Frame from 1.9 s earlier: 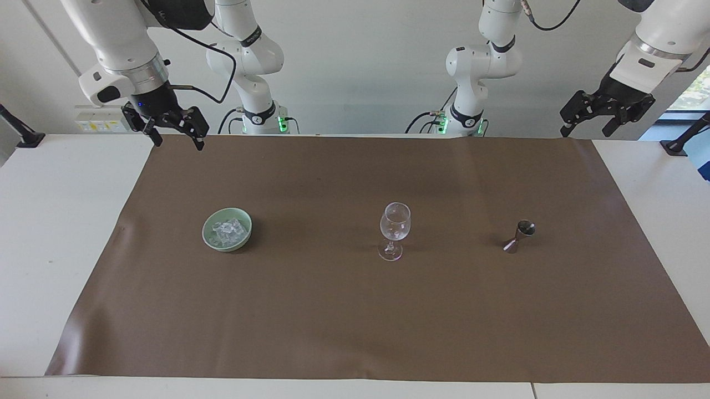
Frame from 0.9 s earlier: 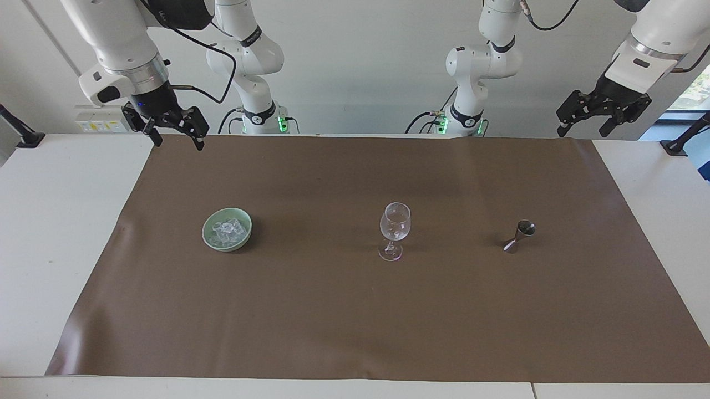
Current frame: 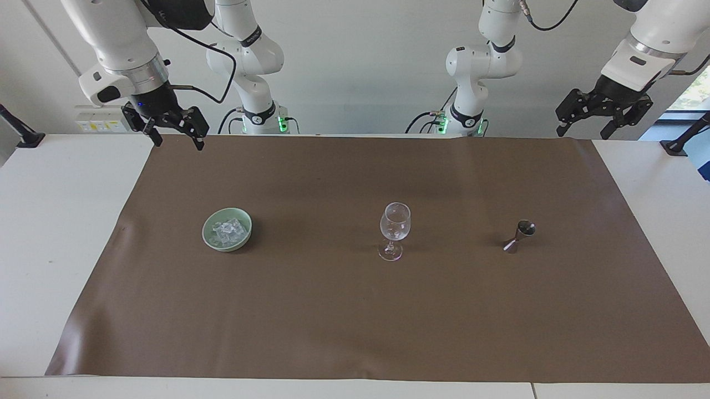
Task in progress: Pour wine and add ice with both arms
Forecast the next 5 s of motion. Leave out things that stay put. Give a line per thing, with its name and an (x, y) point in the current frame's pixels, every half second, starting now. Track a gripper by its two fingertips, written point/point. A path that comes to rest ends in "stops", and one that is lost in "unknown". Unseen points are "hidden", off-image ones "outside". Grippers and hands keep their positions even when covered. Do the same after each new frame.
robot's left gripper: (563, 133)/(604, 135) (564, 134)/(605, 136) (566, 134)/(607, 136) (566, 133)/(607, 135) (566, 133)/(607, 135) (564, 133)/(606, 135) (568, 137)/(609, 139) (582, 171)/(623, 172) (588, 208)/(613, 201) (594, 225)/(593, 204) (594, 234)/(579, 206)

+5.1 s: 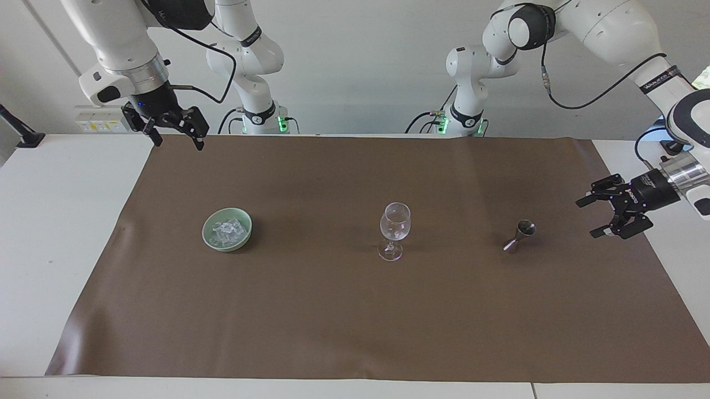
robot's left gripper: (597, 234)/(579, 206) (599, 236)/(577, 207) (590, 241)/(569, 212) (580, 246)/(560, 218) (558, 242)/(541, 216) (548, 246)/(531, 220) (538, 246)/(521, 222) (531, 248)/(513, 224) (527, 248)/(508, 223) (525, 247)/(506, 224) (520, 249)/(504, 230)

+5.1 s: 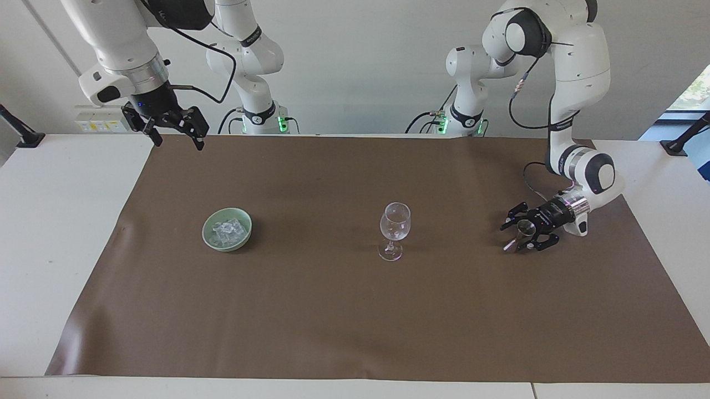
metal double-cone jigger: (519, 236) (519, 236) (518, 235) (518, 234) (520, 234) (532, 227) (537, 216) (533, 203) (468, 188) (442, 188) (432, 191)
robot's left gripper: (520, 248)/(504, 231) (521, 246)/(509, 233) (520, 243)/(513, 236) (520, 243)/(515, 237) (522, 242)/(516, 236) (539, 229)/(534, 223) (533, 209)/(527, 203) (499, 198)/(494, 192) (467, 199)/(462, 193) (442, 199)/(438, 193) (436, 202)/(431, 197)

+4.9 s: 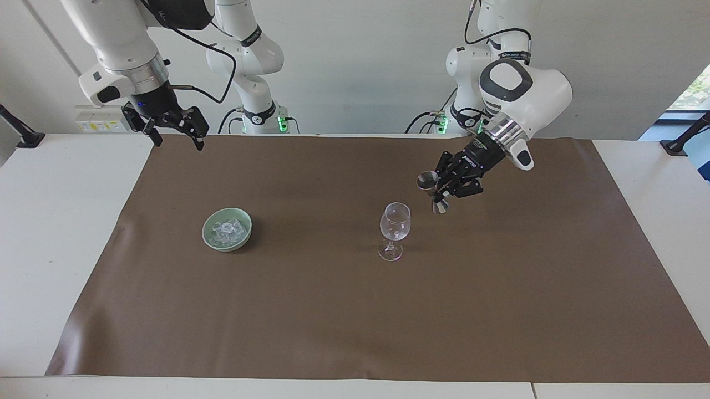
metal double-cone jigger: (433, 191) (430, 194) (427, 203) (427, 204) (427, 210) (427, 212) (429, 212) (433, 213) (431, 211) (428, 207) (427, 204)
robot's left gripper: (436, 201)/(432, 196) (433, 205)/(429, 200) (431, 212)/(427, 207) (432, 217)/(429, 212) (430, 219)/(428, 215) (428, 218)/(426, 214) (432, 219)/(431, 215) (435, 219)/(435, 216) (432, 216)/(433, 212) stops

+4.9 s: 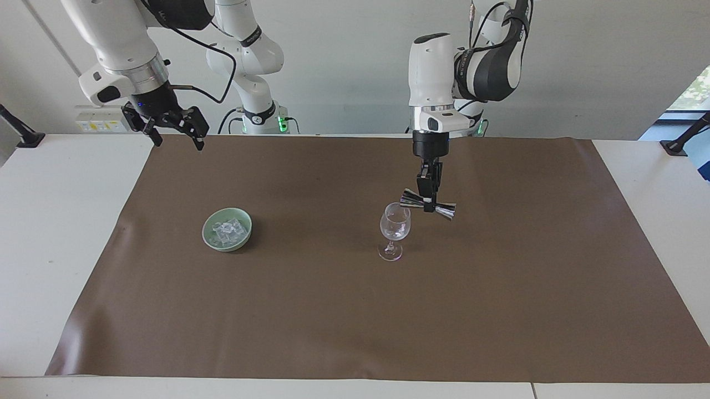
metal double-cone jigger: (427, 204) (425, 203) (425, 203) (425, 205) (424, 205) (420, 204) (424, 206) (429, 209) (433, 210) (449, 212) (477, 209)
robot's left gripper: (432, 211)/(435, 208) (428, 210)/(431, 208) (428, 211)/(431, 208) (428, 211)/(432, 209) (427, 212)/(431, 210) (422, 211)/(425, 208) (427, 215)/(430, 212) (428, 216)/(430, 212) (433, 218)/(433, 213) (456, 220)/(455, 215) (478, 218)/(476, 212)

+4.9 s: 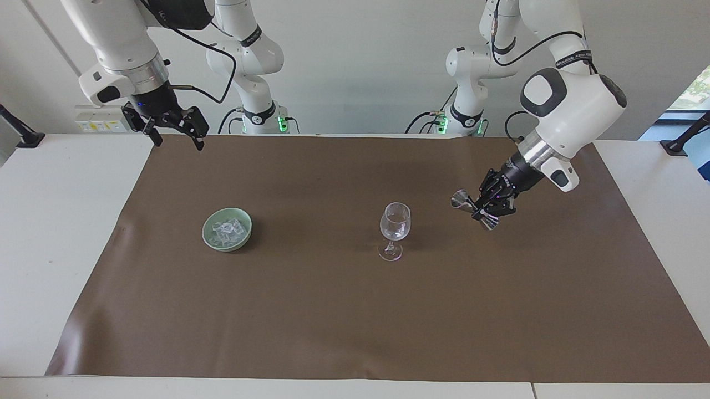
metal double-cone jigger: (474, 209) (506, 206) (527, 205) (545, 211) (570, 224) (581, 228) (575, 229) (570, 230) (563, 236) stops
robot's left gripper: (475, 218)/(474, 212) (503, 215)/(500, 209) (534, 215)/(530, 208) (544, 221)/(539, 215) (568, 232)/(563, 226) (580, 237)/(574, 231) (573, 239)/(567, 233) (565, 242)/(559, 236) (560, 246)/(555, 240) stops
robot's right gripper: (161, 143)/(200, 147) (161, 143)/(200, 147) (160, 143)/(199, 147) (160, 143)/(199, 147) (166, 149)/(205, 151) (184, 167)/(222, 168) (200, 192)/(236, 189) (211, 214)/(244, 208) (208, 225)/(240, 219) (209, 230)/(239, 224) (214, 231)/(236, 227)

